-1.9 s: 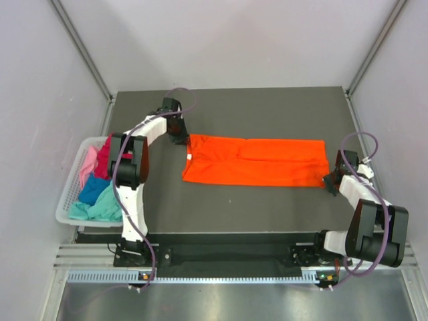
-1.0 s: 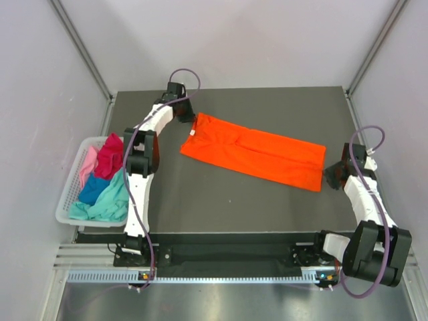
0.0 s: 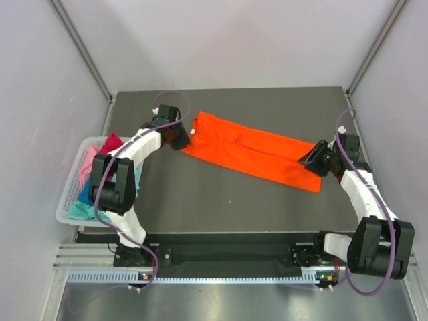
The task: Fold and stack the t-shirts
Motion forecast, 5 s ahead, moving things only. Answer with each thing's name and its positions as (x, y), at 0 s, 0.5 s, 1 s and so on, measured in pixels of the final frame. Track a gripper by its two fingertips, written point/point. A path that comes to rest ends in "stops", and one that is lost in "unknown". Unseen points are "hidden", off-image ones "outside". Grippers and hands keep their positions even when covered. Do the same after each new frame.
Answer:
orange t-shirt: (253, 152) (253, 152) (252, 147) (249, 143) (249, 143) (249, 143) (249, 143) (249, 143) (247, 146) (239, 157) (229, 169)
robot's left gripper: (186, 146)/(191, 143) (190, 155)/(193, 152) (191, 137)/(191, 137) (185, 129)/(191, 124) (229, 156)/(234, 151) (255, 183)/(260, 179) (271, 194)/(276, 190) (278, 193)/(282, 189) (276, 194)/(276, 194) (234, 217)/(234, 217) (202, 225)/(203, 224)
robot's right gripper: (299, 161)/(304, 166) (296, 160)/(302, 165) (294, 160)/(299, 165) (295, 160)/(301, 165) (301, 160)/(308, 164) (308, 156)/(315, 161) (311, 159)/(318, 163) (311, 160)/(318, 165) (311, 159)/(318, 163) (298, 165)/(305, 168) (274, 199)/(281, 201)

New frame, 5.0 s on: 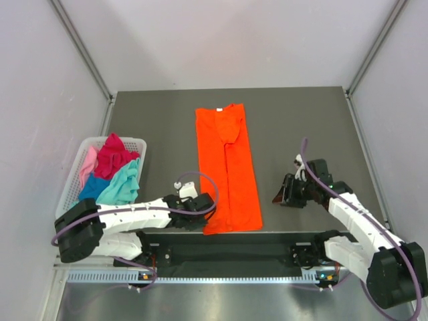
orange t-shirt: (228, 170) (228, 170) (228, 171) (228, 171) (228, 171) (227, 168) (225, 159) (224, 148) (224, 143) stops
robot's left gripper: (200, 225)/(203, 224) (200, 231)/(208, 229) (200, 237)/(206, 235) (202, 234)/(208, 232) (202, 236)/(208, 234) (208, 233)/(208, 233) (204, 200)/(204, 200) (201, 151)/(201, 151) (201, 143)/(201, 143) (197, 144)/(199, 142) (186, 157)/(191, 154)
robot's right gripper: (273, 201)/(280, 203) (260, 215)/(267, 217) (258, 220)/(265, 221) (258, 223)/(264, 224) (256, 225)/(262, 225) (262, 226)/(262, 226) (252, 198)/(252, 198) (247, 157)/(247, 157) (245, 141)/(245, 141) (242, 138)/(244, 138) (252, 153)/(259, 153)

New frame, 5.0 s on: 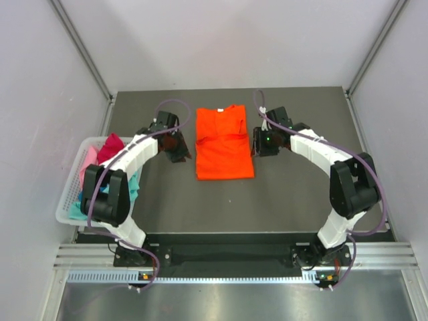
orange t-shirt: (224, 143) (224, 143) (226, 146) (229, 151) (230, 152) (231, 156) stops
robot's left gripper: (186, 160)/(191, 157) (196, 176)/(200, 174) (197, 182)/(197, 182) (194, 193)/(194, 192) (200, 187)/(204, 185) (203, 189)/(203, 189) (197, 186)/(200, 185) (210, 159)/(211, 159) (206, 148)/(207, 148) (196, 158)/(204, 156) (198, 196)/(206, 193)
robot's right gripper: (252, 155)/(259, 155) (249, 168)/(255, 167) (253, 178)/(253, 178) (257, 184)/(257, 184) (257, 184)/(257, 184) (259, 188)/(259, 188) (264, 191)/(267, 191) (254, 163)/(256, 163) (256, 159)/(258, 159) (263, 171)/(272, 174) (265, 194)/(273, 198)

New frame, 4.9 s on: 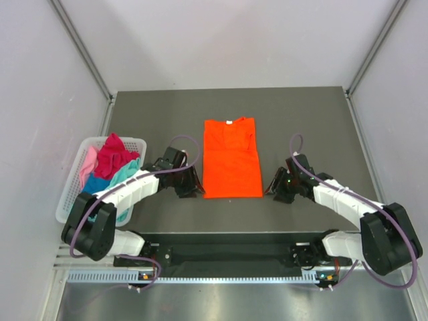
orange t-shirt: (231, 159) (231, 159) (231, 159) (231, 159) (234, 165) (236, 173) (233, 162) (232, 152) (228, 144) stops
robot's left gripper: (197, 196)/(205, 192) (200, 202)/(206, 198) (201, 198)/(206, 195) (205, 195)/(205, 195) (207, 198)/(207, 198) (209, 206)/(209, 206) (205, 165)/(205, 165) (207, 134)/(207, 134) (206, 123)/(206, 123) (196, 129)/(201, 126) (207, 121)/(212, 119)
robot's right gripper: (265, 193)/(273, 198) (262, 194)/(268, 198) (258, 193)/(264, 196) (261, 194)/(262, 194) (268, 194)/(268, 194) (275, 198)/(275, 198) (267, 160)/(267, 160) (261, 132)/(261, 132) (255, 125)/(256, 125) (250, 132)/(260, 133) (248, 150)/(256, 150)

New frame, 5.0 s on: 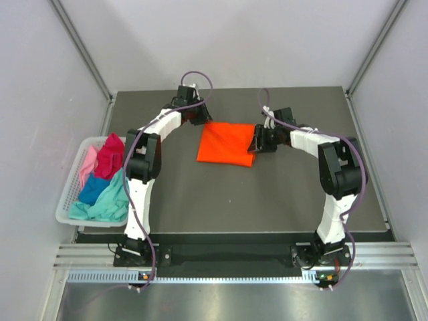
orange t-shirt: (227, 143) (227, 144) (227, 144) (227, 144) (227, 144) (231, 141) (259, 130) (292, 121) (305, 111) (308, 108) (308, 108)
robot's left gripper: (208, 122)/(212, 120) (203, 120)/(207, 118) (194, 135)/(199, 133) (200, 154)/(202, 153) (191, 154)/(196, 152) (185, 139)/(192, 138) (188, 147)/(195, 146) (188, 148)/(195, 147) (188, 150)/(195, 149) (189, 150)/(195, 150) (194, 146)/(202, 145)
robot's right gripper: (248, 151)/(255, 151) (248, 155)/(250, 155) (246, 151)/(255, 152) (247, 139)/(256, 140) (245, 141)/(251, 142) (251, 137)/(251, 137) (278, 126)/(278, 126) (311, 119)/(311, 119) (324, 104)/(324, 104) (327, 102)/(328, 102) (326, 98)/(347, 102)

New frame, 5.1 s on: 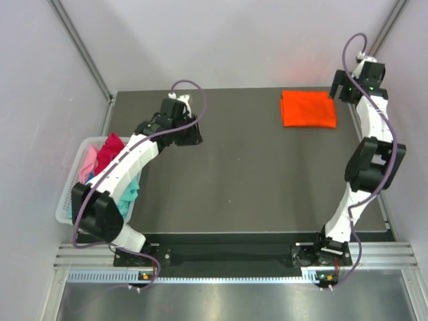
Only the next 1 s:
robot's left gripper: (194, 141)/(202, 141) (181, 126)/(203, 126) (181, 140)/(202, 140)
robot's right gripper: (328, 94)/(350, 99) (283, 134)/(305, 138) (285, 149)/(306, 154)

